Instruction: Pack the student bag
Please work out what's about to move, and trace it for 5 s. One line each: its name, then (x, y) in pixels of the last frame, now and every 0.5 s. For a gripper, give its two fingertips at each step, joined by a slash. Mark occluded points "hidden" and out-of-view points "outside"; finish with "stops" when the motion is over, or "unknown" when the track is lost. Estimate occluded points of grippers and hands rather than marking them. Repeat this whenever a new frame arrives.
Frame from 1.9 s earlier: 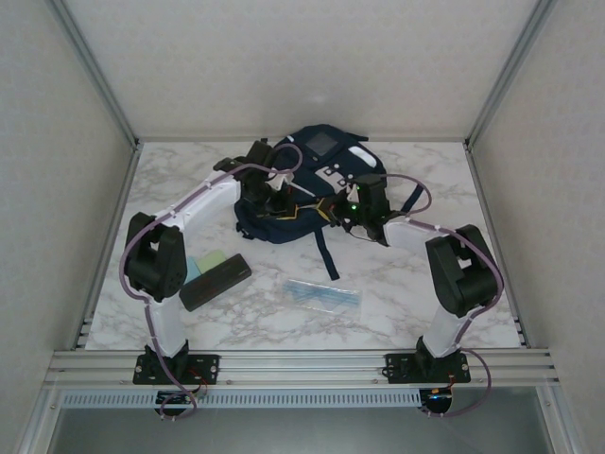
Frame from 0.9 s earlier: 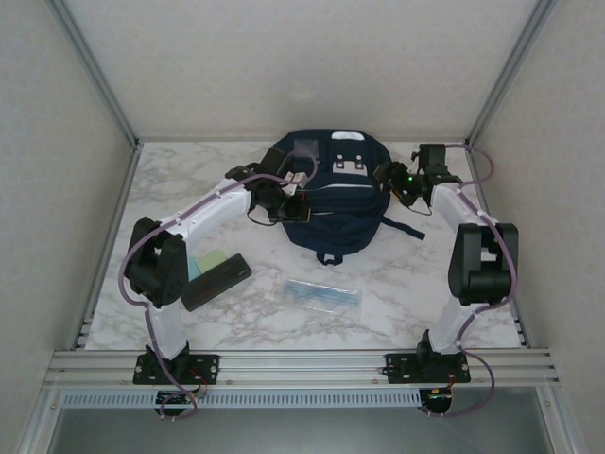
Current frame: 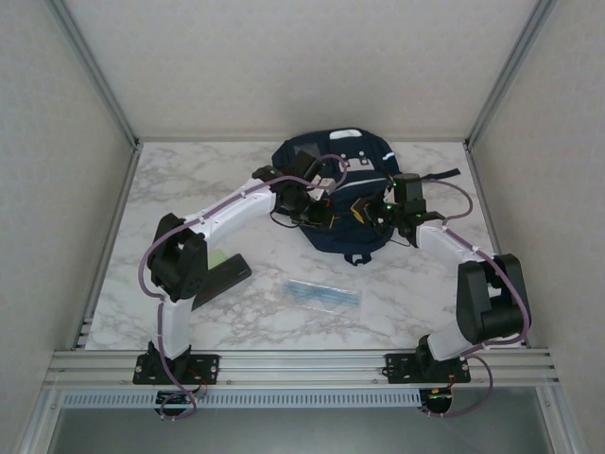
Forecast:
clear plastic packet with blue contents: (320, 297) (320, 297) (320, 297) (320, 297) (320, 297) (320, 297) (319, 297) (318, 296) (316, 294) (303, 274) (304, 260)
left gripper: (334, 219)/(331, 224) (308, 213)/(305, 219) (291, 194)/(287, 198) (285, 187)/(282, 191) (277, 179)/(276, 187) (289, 229)/(286, 237) (297, 258)/(290, 268) (300, 266)/(291, 277) (301, 259)/(291, 271) (298, 234)/(293, 242) (302, 227)/(299, 235)
right gripper: (354, 205)/(354, 212) (353, 205)/(354, 212) (354, 208)/(354, 215) (347, 206)/(353, 215) (330, 228)/(357, 244) (342, 279)/(367, 292) (344, 295)/(357, 308) (341, 302)/(350, 313) (336, 303)/(347, 311) (331, 276)/(339, 284) (335, 257)/(341, 264)

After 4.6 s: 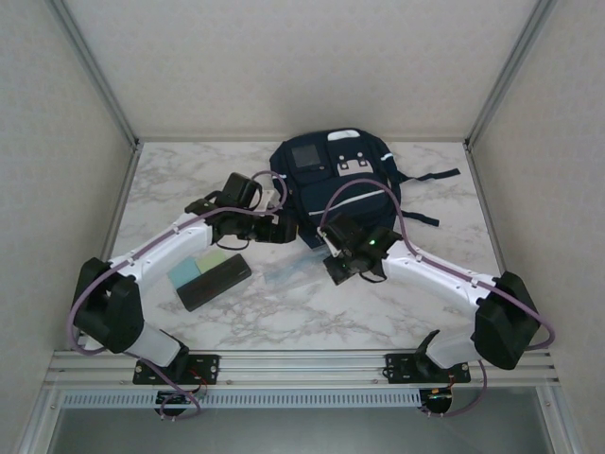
clear plastic packet with blue contents: (300, 270) (305, 258) (310, 246) (314, 236) (315, 236) (315, 236) (314, 239) (322, 237) (363, 219) (405, 200) (422, 200)
left gripper: (297, 228)/(294, 236) (303, 227)/(300, 235) (310, 227)/(307, 233) (315, 226)/(312, 233) (316, 227)/(313, 234) (316, 227)/(313, 234) (317, 227)/(315, 234) (322, 227)/(319, 233) (338, 226)/(335, 233) (355, 225)/(350, 232) (357, 219)/(352, 225)
right gripper: (330, 270)/(337, 277) (336, 253)/(342, 260) (341, 237)/(346, 243) (344, 223)/(348, 229) (336, 217)/(337, 223) (333, 219)/(335, 226) (337, 221)/(338, 228) (348, 220)/(349, 227) (391, 207)/(393, 213) (435, 193)/(437, 199) (447, 195)/(449, 201)

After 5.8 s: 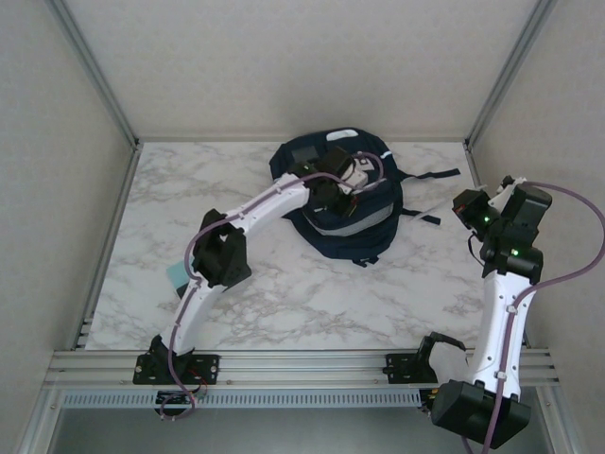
clear plastic packet with blue contents: (439, 206) (389, 193) (359, 209) (350, 215) (346, 199) hidden hidden hidden hidden hidden hidden
black rectangular pencil case: (215, 282) (215, 282) (215, 282) (215, 282) (215, 282) (215, 282) (215, 282) (215, 282) (215, 282) (220, 284) (235, 291)
left gripper: (354, 206)/(350, 213) (348, 171)/(346, 178) (349, 172)/(346, 179) (349, 174)/(347, 181) (350, 175)/(348, 182) (348, 174)/(346, 181) (347, 170)/(344, 178) (334, 191)/(331, 198) (282, 222)/(277, 233) (235, 248)/(220, 266) (248, 264)/(223, 288)
right gripper: (454, 203)/(456, 210) (415, 180)/(416, 185) (389, 206)/(391, 212) (381, 215)/(383, 220) (367, 186)/(370, 193) (372, 176)/(379, 191) (370, 181)/(383, 195) (371, 209)/(389, 223) (372, 216)/(389, 232) (363, 220)/(382, 237) (360, 220)/(379, 237)

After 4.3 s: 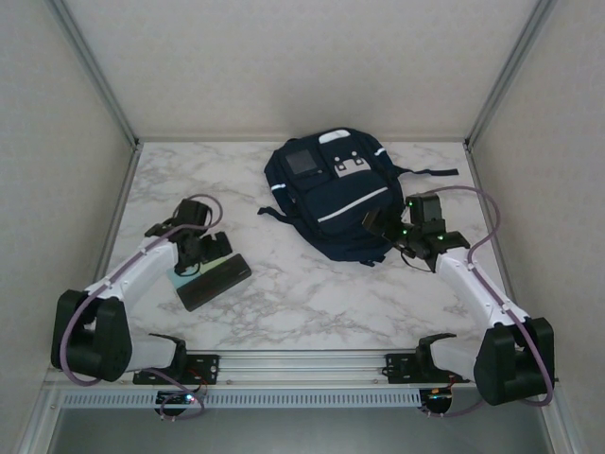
black rectangular pencil case: (215, 282) (229, 288) (240, 293) (250, 293) (261, 259) (279, 219) (287, 214) (288, 212) (352, 206) (420, 200) (436, 204)
left gripper: (230, 241)/(219, 257) (243, 257)/(222, 279) (254, 269)/(226, 292) (276, 280)/(240, 290) (279, 249)/(248, 259) (288, 210)/(264, 223) (295, 201)/(271, 222) (302, 192)/(270, 218) (322, 194)/(303, 212) (347, 205)/(342, 214) (369, 224)/(364, 231)
right gripper: (365, 220)/(384, 236) (361, 220)/(380, 237) (359, 219)/(378, 236) (360, 220)/(379, 237) (339, 224)/(362, 241) (307, 240)/(311, 245) (293, 235)/(293, 241) (293, 229)/(294, 236) (347, 226)/(352, 233) (406, 224)/(414, 232) (421, 225)/(430, 234)

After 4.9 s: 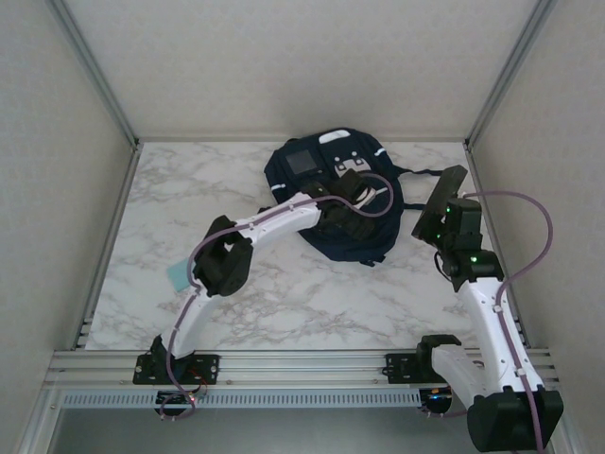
black rectangular pencil case: (440, 203) (420, 209) (400, 214) (366, 205) (350, 199) hidden hidden hidden hidden hidden hidden
left gripper: (372, 228)/(366, 236) (361, 206)/(357, 213) (350, 184)/(348, 191) (350, 179)/(348, 186) (350, 175)/(349, 182) (349, 174)/(349, 181) (332, 172)/(326, 184) (296, 173)/(280, 194) (287, 181)/(279, 196) (281, 195)/(270, 211) (286, 198)/(272, 218)
right gripper: (424, 225)/(433, 234) (407, 225)/(416, 234) (390, 225)/(399, 235) (361, 216)/(371, 227) (345, 204)/(354, 216) (351, 199)/(364, 214) (366, 211)/(385, 227) (372, 232)/(388, 250) (369, 232)/(383, 250) (367, 206)/(383, 220) (328, 208)/(346, 227)

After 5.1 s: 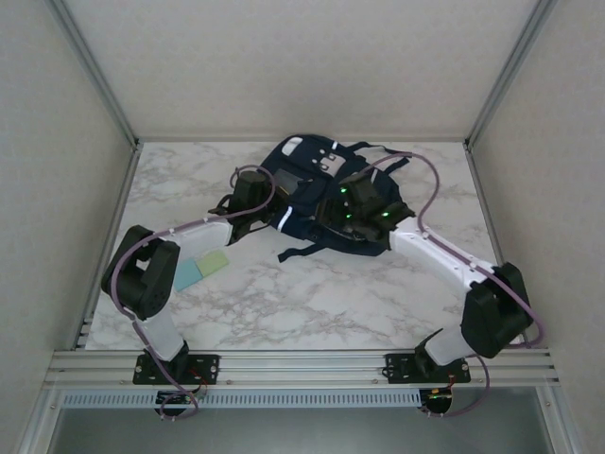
navy blue backpack: (330, 197) (331, 197) (332, 198) (334, 199) (333, 197) (332, 195) (327, 193) (318, 190) (312, 195) (296, 201) (284, 202)
left gripper: (287, 198)/(273, 219) (288, 199)/(274, 221) (289, 200)/(275, 223) (290, 201)/(276, 225) (288, 191)/(274, 217) (286, 181)/(272, 208) (292, 182)/(280, 210) (308, 207)/(300, 226) (291, 212)/(288, 221) (263, 208)/(262, 215) (264, 200)/(242, 226)
right gripper: (319, 210)/(337, 230) (314, 217)/(328, 232) (310, 223)/(320, 234) (306, 230)/(312, 236) (318, 230)/(323, 236) (330, 230)/(335, 236) (334, 230)/(339, 236) (323, 233)/(328, 239) (337, 238)/(343, 242) (341, 232)/(347, 236) (316, 229)/(321, 235)

